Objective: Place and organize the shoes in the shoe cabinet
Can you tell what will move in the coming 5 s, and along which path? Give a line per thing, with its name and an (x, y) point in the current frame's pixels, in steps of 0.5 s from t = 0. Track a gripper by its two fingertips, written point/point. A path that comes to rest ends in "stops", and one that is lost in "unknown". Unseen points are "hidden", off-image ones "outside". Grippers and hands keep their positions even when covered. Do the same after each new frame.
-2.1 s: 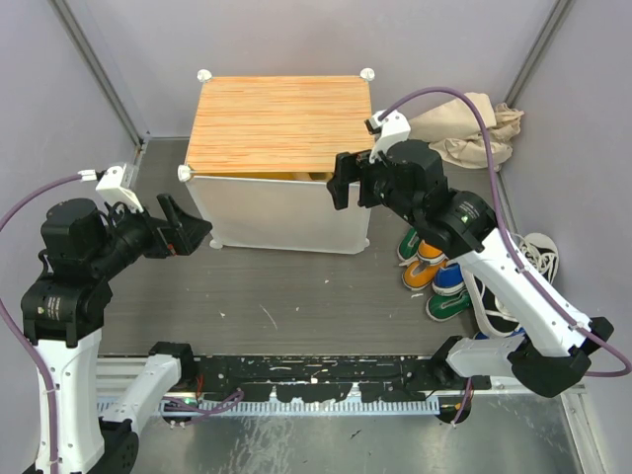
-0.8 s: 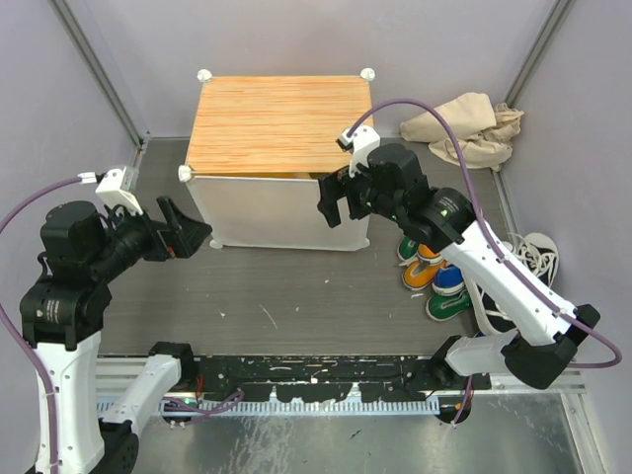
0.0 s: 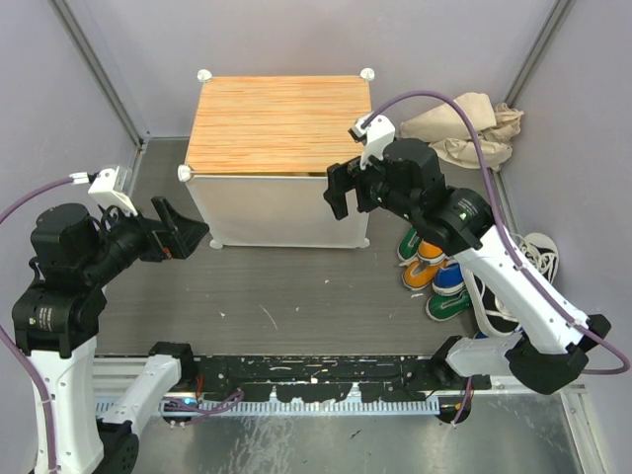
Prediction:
white cabinet door: (283, 210) (283, 209) (283, 208) (283, 212) (281, 220) (258, 245) (209, 281) (188, 295) stops
left gripper: (207, 228)/(158, 199) (207, 229)/(158, 200) (206, 231)/(157, 202) (205, 230)/(155, 202) (203, 229)/(153, 201) (205, 223)/(152, 194) (214, 217)/(158, 184) (221, 216)/(164, 181) (229, 223)/(171, 188) (234, 232)/(177, 196) (235, 239)/(179, 202)
right gripper: (341, 217)/(364, 210) (334, 219)/(358, 212) (333, 219)/(357, 211) (334, 220)/(358, 211) (337, 237)/(360, 225) (331, 263)/(354, 249) (323, 268)/(345, 257) (357, 256)/(380, 255) (413, 247)/(436, 251) (446, 248)/(468, 252) (456, 251)/(477, 253)

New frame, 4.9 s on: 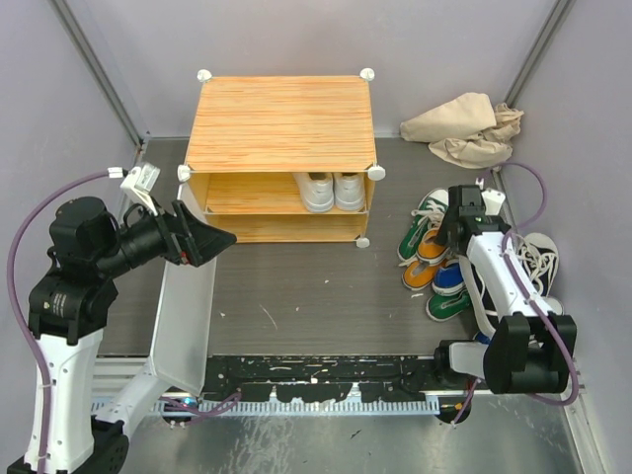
black sneaker: (489, 287) (491, 284) (487, 278) (464, 265) (440, 235) (369, 224) (322, 260) (303, 287) (298, 292) stops
left gripper: (235, 238)/(179, 201) (235, 241)/(180, 206) (234, 242)/(180, 208) (230, 237)/(173, 205) (230, 227)/(172, 194) (226, 222)/(168, 190) (219, 226)/(162, 195) (217, 232)/(162, 201) (219, 235)/(166, 204) (221, 244)/(166, 214) (228, 254)/(170, 223)
right gripper: (454, 251)/(476, 253) (464, 251)/(481, 252) (464, 246)/(477, 248) (440, 236)/(451, 244) (414, 203)/(426, 212) (338, 203)/(352, 213) (285, 244)/(298, 257) (258, 290)/(282, 287) (267, 273)/(294, 284) (363, 252)/(389, 262) (448, 245)/(476, 249)

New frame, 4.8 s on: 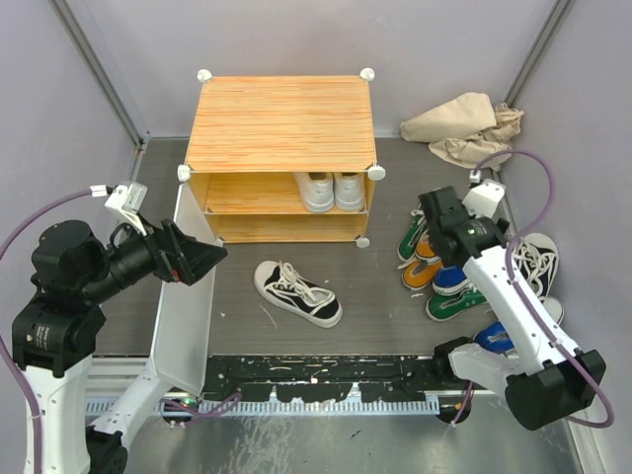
black sneaker: (298, 293) (298, 293) (298, 293) (298, 293) (298, 293) (298, 293) (298, 293) (295, 295) (280, 301) (271, 304) (268, 305)
black sneaker: (532, 276) (532, 276) (532, 276) (534, 278) (491, 212) (421, 252) (379, 284) (352, 299) (332, 299) (322, 298) (321, 299)
left gripper: (226, 252)/(169, 221) (233, 258)/(173, 226) (233, 261)/(175, 229) (229, 266)/(170, 237) (228, 267)/(172, 237) (227, 253)/(176, 221) (226, 244)/(180, 211) (225, 239)/(183, 207) (223, 242)/(184, 210) (220, 247)/(182, 216) (213, 254)/(175, 224)
right gripper: (433, 244)/(459, 249) (483, 247)/(513, 251) (498, 256)/(526, 259) (511, 260)/(523, 260) (467, 222)/(479, 230) (407, 264)/(418, 270) (367, 296)/(379, 297) (337, 313)/(350, 309) (313, 316)/(335, 303) (296, 319)/(322, 304) (284, 322)/(303, 320)

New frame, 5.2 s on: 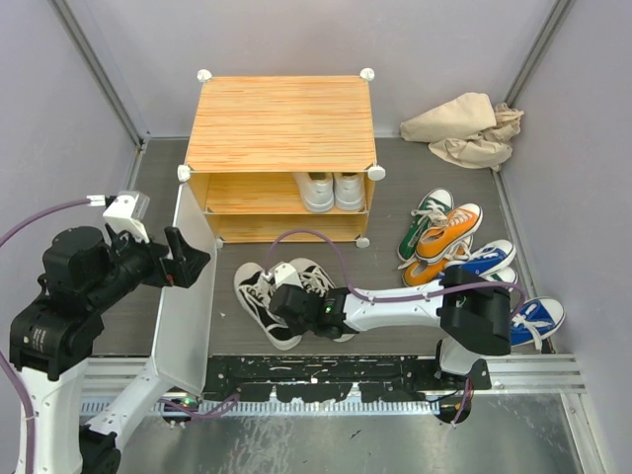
black sneaker: (267, 305) (253, 277) (245, 238) (239, 195) (235, 186) (235, 186) (235, 186) (233, 181) (228, 171) (225, 165) (224, 164)
left gripper: (209, 257)/(172, 228) (200, 261)/(156, 240) (198, 265)/(153, 247) (198, 270)/(155, 253) stops
right gripper: (278, 324)/(294, 328) (266, 295)/(280, 303) (251, 255)/(263, 262) (234, 212)/(247, 218) (226, 209)/(242, 211) (227, 222)/(264, 213) (232, 240)/(268, 222) (232, 246)/(266, 221) (217, 221)/(254, 203) (209, 207)/(248, 191) (203, 205)/(247, 190)

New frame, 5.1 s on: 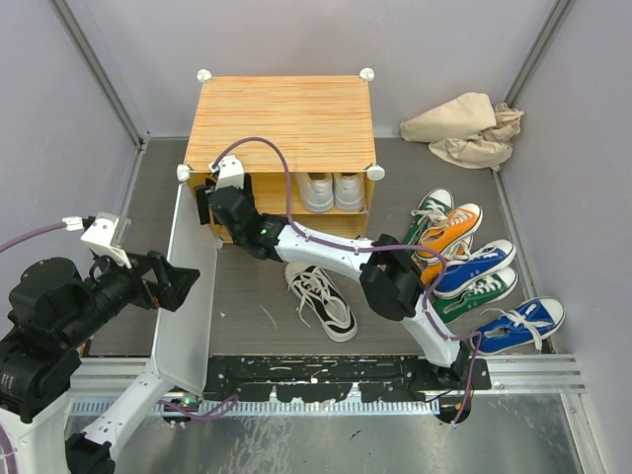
black sneaker: (321, 299) (321, 299) (321, 299) (314, 301) (291, 297) (265, 240) (267, 199) (262, 188) (262, 186) (261, 185) (261, 180)
right gripper: (202, 205)/(247, 190) (243, 257)/(281, 223) (330, 311)/(361, 293) (330, 327)/(347, 322) (297, 320)/(309, 323) (266, 274)/(278, 279) (263, 230)/(275, 234) (257, 213)/(269, 217) (256, 207)/(276, 213) (250, 227)/(289, 213) (250, 215)/(287, 206)

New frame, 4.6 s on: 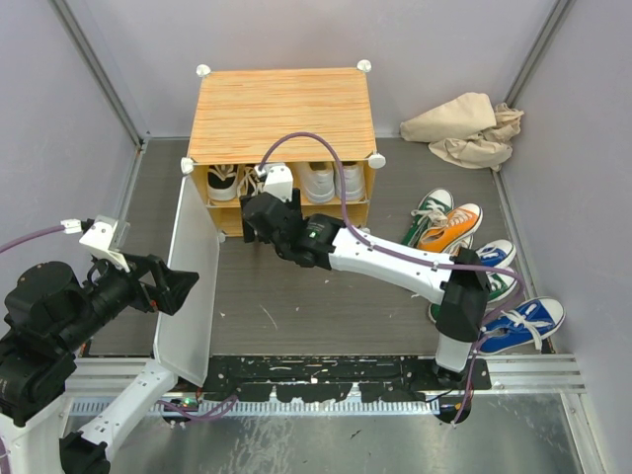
black sneaker: (261, 185) (262, 179) (266, 173) (265, 163) (265, 157) stops
orange sneaker: (448, 233) (448, 233) (448, 233) (448, 233) (448, 233) (448, 233) (448, 233) (448, 233) (430, 234) (411, 236) (348, 277)
right gripper: (248, 235)/(293, 213) (250, 207)/(284, 203) (254, 205)/(284, 201) (251, 196)/(280, 192) (245, 188)/(282, 182) (240, 210)/(294, 198) (350, 202)/(413, 214) (416, 256)/(441, 249) (407, 258)/(426, 256) (398, 260)/(410, 263) (340, 302)/(352, 306)

